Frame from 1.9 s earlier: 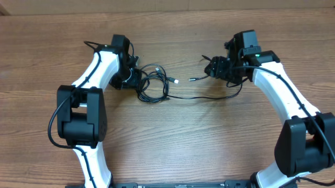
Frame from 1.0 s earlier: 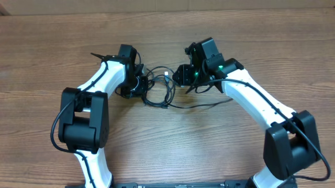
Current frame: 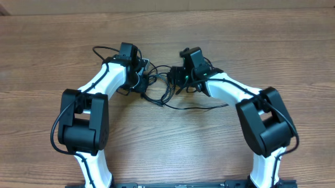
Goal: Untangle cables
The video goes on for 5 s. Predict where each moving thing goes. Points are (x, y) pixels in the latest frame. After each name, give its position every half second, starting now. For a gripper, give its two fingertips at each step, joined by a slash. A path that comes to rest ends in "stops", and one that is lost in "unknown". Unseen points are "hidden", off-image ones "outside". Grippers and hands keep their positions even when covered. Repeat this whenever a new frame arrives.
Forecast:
long black cable with silver plugs: (181, 91) (182, 91) (183, 94) (182, 98) (178, 101) stops
robot's left gripper: (143, 89)/(145, 89) (144, 88)/(145, 88) (144, 88)/(146, 88) (144, 88)/(145, 88) (144, 88)/(146, 88) (144, 88)/(146, 88) (144, 88)/(146, 88) (144, 87)/(146, 88) (145, 88)/(146, 88) (138, 86)/(150, 88) (135, 87)/(146, 89)
robot's right gripper: (169, 76)/(180, 77) (177, 78)/(177, 78) (184, 72)/(184, 72) (192, 71)/(192, 71) (200, 61)/(200, 61) (190, 68)/(199, 69) (184, 76)/(192, 77) (178, 78)/(187, 78) (195, 65)/(195, 65) (204, 62)/(205, 63) (203, 65)/(206, 66)

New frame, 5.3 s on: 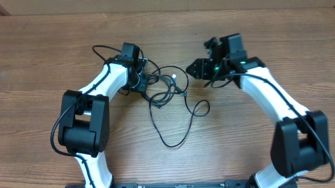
long black cable with silver plugs: (177, 102) (177, 102) (178, 98) (177, 93) (183, 87) (196, 86) (201, 91) (202, 97) (207, 100) stops
robot's left gripper: (135, 87)/(145, 89) (135, 87)/(145, 89) (136, 87)/(145, 88) (140, 88)/(140, 88) (137, 87)/(137, 87) stops
robot's right gripper: (186, 72)/(196, 72) (180, 78)/(180, 78) (182, 65)/(182, 65) (183, 65)/(183, 65) (209, 50)/(209, 50) (250, 48)/(250, 48) (270, 63)/(270, 63) (266, 76)/(269, 77) (256, 73)/(272, 81) (229, 71)/(243, 77) (199, 77)/(200, 77)

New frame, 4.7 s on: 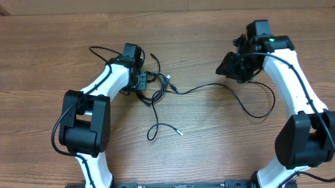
long black cable with silver plugs: (208, 102) (208, 102) (208, 102) (208, 102) (208, 102) (209, 101) (210, 101) (210, 100) (210, 100) (210, 99) (213, 87)
robot's right gripper: (216, 73)/(223, 75) (189, 80)/(189, 80) (176, 91)/(178, 92) (175, 90)/(177, 91) (176, 94)/(178, 95) (178, 93)/(181, 95) (178, 88)/(182, 91) (177, 86)/(181, 90) (187, 87)/(190, 89) (193, 89)/(193, 89) (224, 70)/(224, 70)

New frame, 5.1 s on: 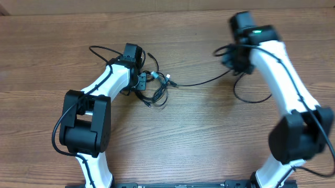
long black cable with silver plugs: (214, 85) (237, 82) (266, 83) (276, 76) (283, 77) (288, 80) (288, 80) (289, 79) (297, 73) (306, 73) (307, 74)
robot's right gripper: (237, 66)/(237, 66) (284, 62)/(284, 62) (323, 64)/(323, 64) (333, 47)/(333, 47) (312, 40)/(324, 55) (278, 51)/(292, 67) (230, 67)/(248, 76) (228, 79)/(230, 80) (264, 71)/(264, 71) (283, 69)/(296, 69) (273, 54)/(291, 58)

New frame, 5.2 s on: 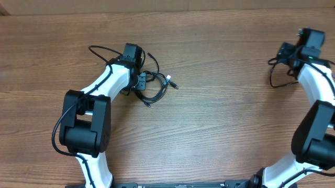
long black cable with silver plugs: (306, 75) (306, 75) (306, 75) (306, 75) (301, 74) (292, 74) (282, 74) stops
robot's right gripper: (286, 51)/(304, 58) outside outside outside outside (302, 64)/(302, 64) (297, 50)/(301, 71) (250, 64)/(252, 66) (246, 83)/(246, 83) (274, 83)/(274, 83) (240, 81)/(241, 82)

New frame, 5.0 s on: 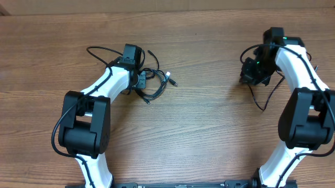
long black cable with silver plugs: (280, 74) (283, 73) stops
coiled black USB cable bundle: (153, 81) (153, 81) (153, 81) (152, 84) (152, 87) (151, 89) (159, 97) (161, 98) (163, 98) (166, 98) (170, 94)
robot's left gripper: (134, 83)/(136, 83) (134, 83)/(136, 83) (134, 84)/(136, 84) (128, 91)/(134, 91) (128, 88)/(138, 88) (135, 92)/(136, 92) (145, 99)/(145, 99) (147, 101)/(148, 101) (143, 90)/(153, 90) (150, 101)/(150, 101) (152, 89)/(153, 89)
robot's right gripper: (240, 81)/(241, 82) (256, 93)/(256, 93) (271, 95)/(272, 95) (238, 92)/(243, 94) (203, 84)/(207, 85) (167, 84)/(169, 84) (152, 84)/(157, 84) (155, 89)/(160, 90) (168, 91)/(171, 91) (173, 92)/(175, 93) (174, 90)/(178, 90)

